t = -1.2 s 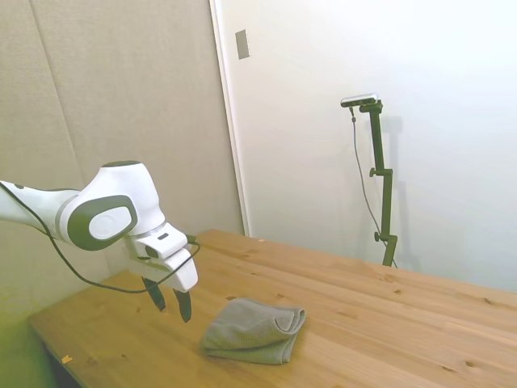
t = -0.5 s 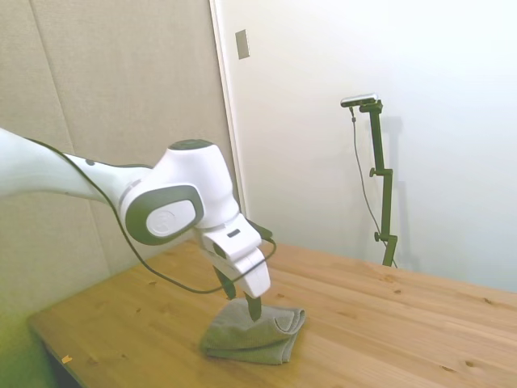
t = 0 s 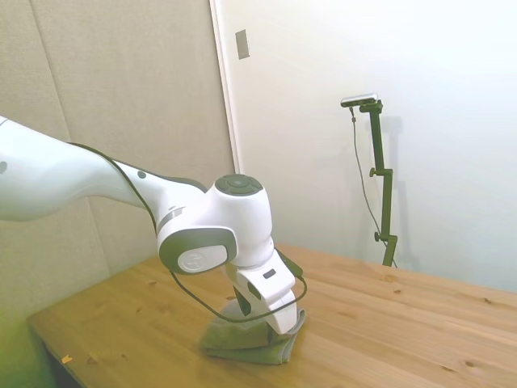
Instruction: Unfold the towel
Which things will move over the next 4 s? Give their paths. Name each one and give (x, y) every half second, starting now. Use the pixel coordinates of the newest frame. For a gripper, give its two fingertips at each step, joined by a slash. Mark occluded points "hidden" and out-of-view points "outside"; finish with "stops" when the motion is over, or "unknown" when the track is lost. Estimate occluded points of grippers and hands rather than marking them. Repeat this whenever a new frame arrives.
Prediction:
gray towel: (254, 331) (254, 331) (253, 331) (251, 328) (245, 318) (240, 308) (236, 305) (231, 308) (230, 310)
gripper: (272, 340)/(249, 314) (276, 343)/(252, 317) (269, 334)/(256, 320) (245, 300)/(239, 295) (222, 277)/(221, 276) (217, 257)/(217, 257) (207, 249)/(207, 249) (188, 261)/(188, 261) (184, 266)/(183, 266)

